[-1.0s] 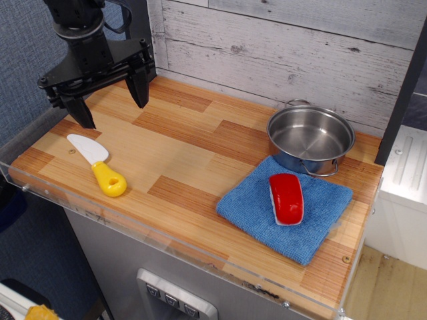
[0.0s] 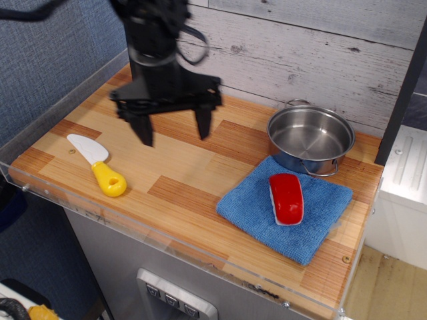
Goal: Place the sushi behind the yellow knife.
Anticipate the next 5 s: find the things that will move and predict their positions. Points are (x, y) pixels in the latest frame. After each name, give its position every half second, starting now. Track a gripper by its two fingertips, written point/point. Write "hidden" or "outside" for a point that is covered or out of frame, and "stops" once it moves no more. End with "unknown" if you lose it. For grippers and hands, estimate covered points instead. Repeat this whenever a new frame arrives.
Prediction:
red and white toy sushi: (286, 199) (286, 199) (286, 199) (290, 198) (294, 196) (290, 185) (284, 164) (240, 112) (197, 75) (163, 76) (135, 99)
black robot gripper: (149, 146)/(204, 139) (209, 177)/(266, 173) (262, 218)/(322, 215) (269, 218)/(328, 216) (274, 215)/(315, 213) (269, 204)/(312, 203) (262, 183)/(308, 181) (222, 134)/(264, 127) (182, 98)/(221, 89) (150, 99)/(185, 89) (123, 118)/(155, 108)

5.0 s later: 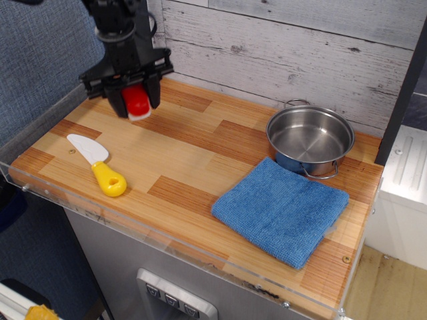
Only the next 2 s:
red and white toy sushi: (135, 99) (128, 116) (118, 125) stops
black robot gripper: (123, 118)/(155, 108) (115, 136)/(148, 126) (103, 143)/(139, 132) (100, 140)/(143, 127) (101, 122)/(146, 109)

